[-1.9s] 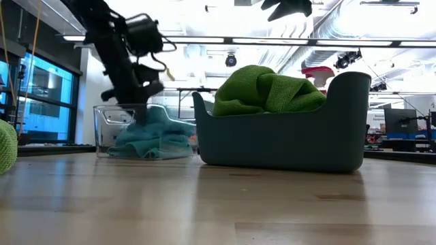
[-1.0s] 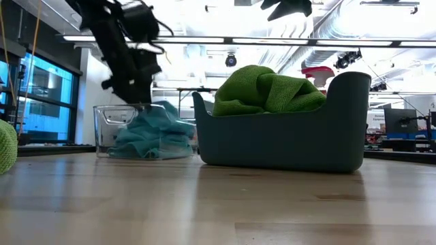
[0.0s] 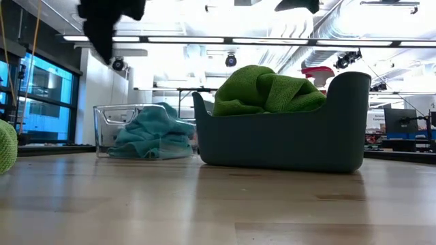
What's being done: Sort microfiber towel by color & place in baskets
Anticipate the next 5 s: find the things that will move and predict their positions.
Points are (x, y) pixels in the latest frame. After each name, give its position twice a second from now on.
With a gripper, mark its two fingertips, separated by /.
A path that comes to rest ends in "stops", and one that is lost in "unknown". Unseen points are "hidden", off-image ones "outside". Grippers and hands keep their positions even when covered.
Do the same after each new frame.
robot's left gripper: (110, 64)/(113, 58) outside outside outside outside outside outside outside outside outside outside
robot's right gripper: outside/(274, 12) outside/(317, 10) outside/(324, 2) stops

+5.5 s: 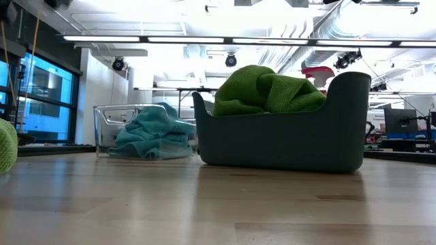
teal towel: hidden (37, 33) (154, 29) (245, 7) (259, 14) (232, 15) (183, 30) (172, 50) (171, 72) (168, 87) (165, 102)
robot's left gripper: outside outside outside outside outside outside outside outside (174, 15)/(174, 15) (159, 5)/(159, 5) (173, 34)/(173, 34)
robot's right gripper: outside/(324, 2) outside outside/(320, 3) outside outside outside outside outside/(278, 13) (274, 1)/(279, 14) (287, 1)/(291, 14) (287, 0)/(291, 13)

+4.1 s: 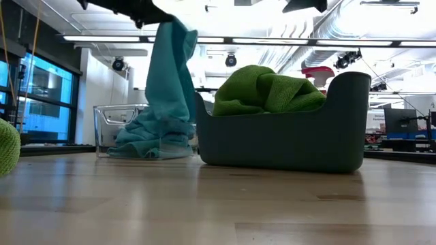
teal towel: (155, 127) (155, 129) (154, 131) (154, 133) (155, 136) (158, 138) (161, 140) stops
teal towel: (170, 76) (167, 90) (164, 104) (160, 117) (157, 122) (160, 126) (163, 130) (163, 125) stops
clear plastic bin: (146, 132) (146, 132) (146, 132) (146, 132) (147, 132) (152, 132) (156, 133) stops
robot's left gripper: (172, 18)/(172, 18) (158, 5)/(158, 5) (175, 49)/(175, 49) (173, 106)/(173, 106) (156, 128)/(156, 128) (155, 155)/(155, 155) (168, 151)/(165, 151) (173, 118)/(169, 117) (171, 65)/(168, 62) outside outside
robot's right gripper: outside/(281, 13) (287, 0)/(291, 13) (287, 0)/(291, 13) (287, 0)/(291, 13) (287, 0)/(291, 13) (287, 0)/(291, 14) (287, 0)/(291, 14) (287, 0)/(291, 14) (287, 1)/(291, 14) (286, 3)/(292, 15) outside/(290, 3)

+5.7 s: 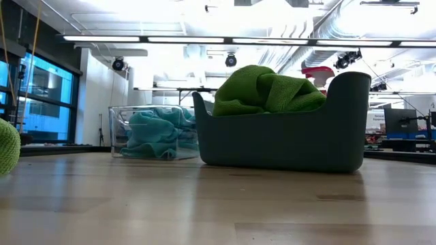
green towel: (7, 147) (7, 147) (7, 147) (6, 142) (51, 38) (174, 14) (208, 21) (234, 24) (266, 36) (291, 52) (300, 63)
robot's left gripper: outside outside outside outside outside outside outside outside outside (284, 2)/(284, 2) (288, 42)/(288, 42)
robot's right gripper: outside outside outside outside/(284, 2) outside/(283, 1) outside outside outside outside outside outside

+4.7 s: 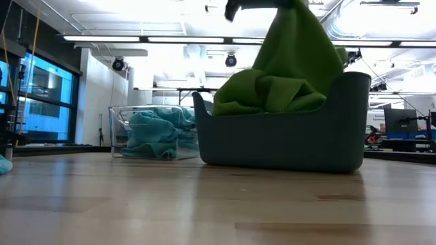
green towel: (298, 54) (302, 68) (300, 75) (287, 94) (266, 102) (285, 95) (288, 92) stops
green towel: (266, 100) (262, 103) (264, 103) (261, 108) (249, 110) (262, 108) stops
dark green basket: (282, 131) (282, 131) (282, 131) (282, 131) (273, 123) (286, 129) stops
robot's left gripper: (291, 6)/(291, 6) (255, 74)/(255, 74) (274, 60)/(274, 60) (261, 117)/(261, 117) (228, 143)/(228, 143) (245, 129)/(249, 128) (243, 99)/(251, 95) (235, 36)/(242, 26) outside outside outside
robot's right gripper: outside outside outside outside outside outside outside (315, 23)/(315, 36) (280, 24)/(286, 39) (275, 79)/(276, 80) (272, 91)/(272, 91)

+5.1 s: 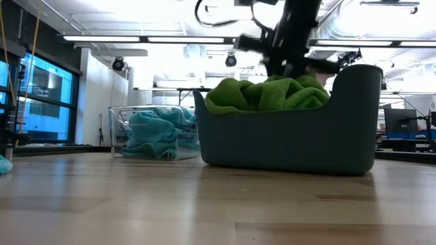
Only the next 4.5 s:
teal towel: (3, 165) (3, 165) (3, 165) (3, 165) (3, 165) (3, 165) (3, 165) (3, 165) (7, 164) (25, 158)
green towel: (289, 95) (272, 113) (279, 102) stops
green towel: (263, 107) (251, 116) (255, 108) stops
robot's left gripper: outside outside outside outside outside outside (31, 26)/outside outside outside outside
robot's right gripper: (271, 101)/(271, 101) (258, 154)/(258, 154) (259, 122)/(259, 122) (255, 60)/(255, 60) outside outside outside outside outside outside

